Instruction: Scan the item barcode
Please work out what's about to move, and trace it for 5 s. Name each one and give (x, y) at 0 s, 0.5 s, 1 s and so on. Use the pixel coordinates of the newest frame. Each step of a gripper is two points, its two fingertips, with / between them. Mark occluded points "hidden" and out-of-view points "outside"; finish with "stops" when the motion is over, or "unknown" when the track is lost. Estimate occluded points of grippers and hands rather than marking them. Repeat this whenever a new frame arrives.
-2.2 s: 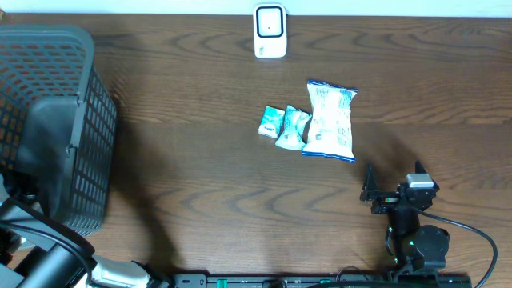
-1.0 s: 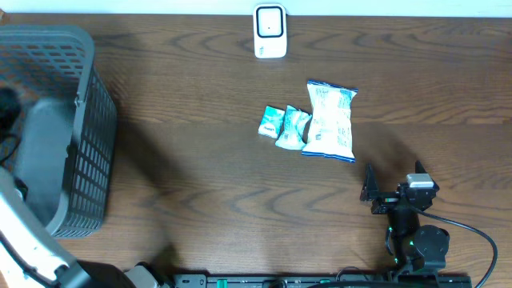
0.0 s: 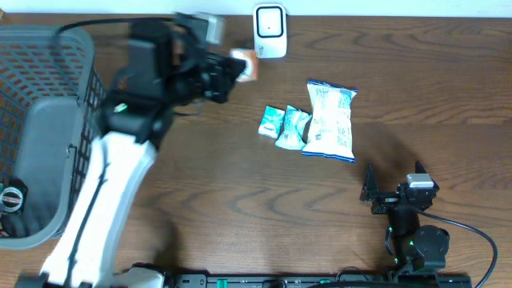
small orange and white packet: (244, 65) (277, 75) (279, 85) (281, 94) stops
robot's left gripper: (243, 64)/(246, 64) (277, 72)/(279, 72) (273, 93)/(284, 92) (256, 67)/(269, 66) (188, 4)/(205, 4) (22, 36)/(46, 26) outside outside outside/(12, 182) outside/(14, 182) outside/(17, 188)

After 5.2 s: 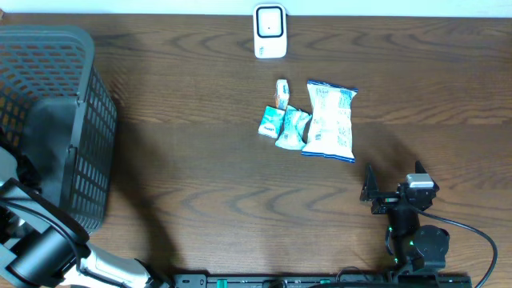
dark green box with round label: hidden hidden (27, 196) hidden hidden hidden hidden hidden hidden hidden (102, 44)
robot's left gripper: outside/(20, 189) (33, 195)/(51, 185) (12, 192)/(36, 168) (6, 217)/(28, 181) outside/(14, 188) (3, 219)/(18, 185) (4, 217)/(18, 188) (7, 214)/(18, 193) outside/(6, 187) outside (122, 45)/(142, 42)

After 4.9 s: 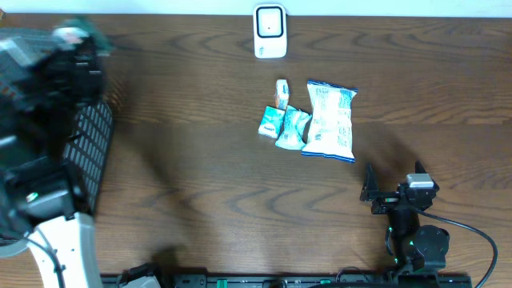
dark green box with round label: (82, 38) (178, 67) (237, 97) (238, 109) stops
robot's left gripper: (78, 45)/(98, 38) (206, 72)/(226, 71) (225, 90)/(252, 90) (204, 64)/(227, 63) (51, 66)/(56, 63) (13, 125)/(17, 121) (40, 131)/(43, 128) (52, 131)/(55, 128) (33, 118)/(43, 106) (52, 95)/(85, 81) (197, 129)/(236, 141)

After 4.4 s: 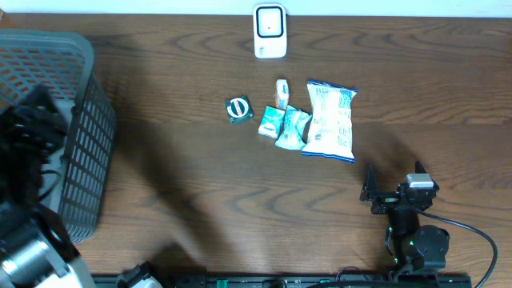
robot's left gripper: (26, 103)/(52, 85) (184, 116)/(222, 127) (199, 148)/(239, 161) (173, 142)/(213, 146) (147, 147)/(187, 141) stops
robot's right gripper: (369, 164)/(413, 162) (369, 164)/(413, 162) (369, 164)/(413, 162) (369, 164)/(413, 162) (345, 173)/(379, 158) (393, 194)/(432, 161) (395, 124)/(455, 104) (352, 82)/(393, 69) (330, 105)/(361, 101) (341, 104)/(368, 109) (335, 113)/(352, 122)

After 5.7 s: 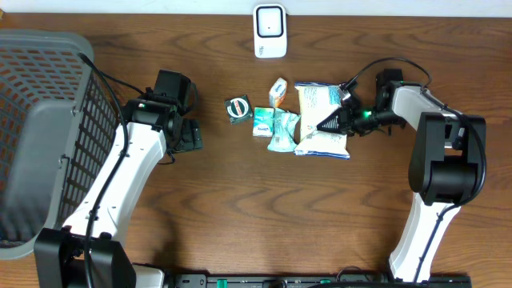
large snack bag: (322, 120) (336, 78) (333, 49) (304, 42) (285, 37) (293, 40) (321, 58) (364, 72) (366, 93) (367, 114) (366, 125)
robot's right gripper: (320, 127)/(320, 127) (339, 100)/(339, 100) (331, 59)/(331, 59) (294, 64)/(294, 64) (281, 45)/(281, 45) (282, 43)/(282, 43) (328, 70)/(328, 70) (384, 99)/(384, 99) (386, 119)/(386, 119) (365, 126)/(372, 125) (329, 118)/(347, 115)

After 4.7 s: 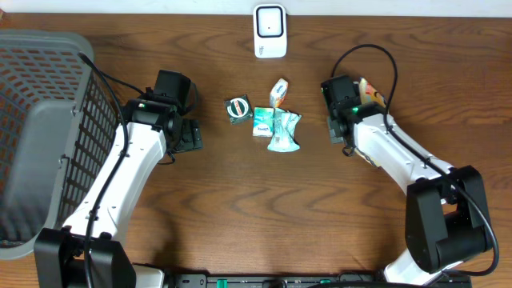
large snack bag: (368, 122) (364, 126) (361, 130) (361, 130) (352, 115) (344, 29) (297, 2) (279, 2) (272, 2) (312, 8) (445, 53)
robot's right gripper: (349, 126)/(358, 125) (335, 96)/(361, 94) (372, 108)/(400, 114) (355, 132)/(378, 137) (355, 117)/(355, 117) (347, 27)/(348, 27) outside (279, 3)/(280, 3) (276, 2)/(277, 2) (323, 11)/(324, 11) (457, 60)/(462, 60)

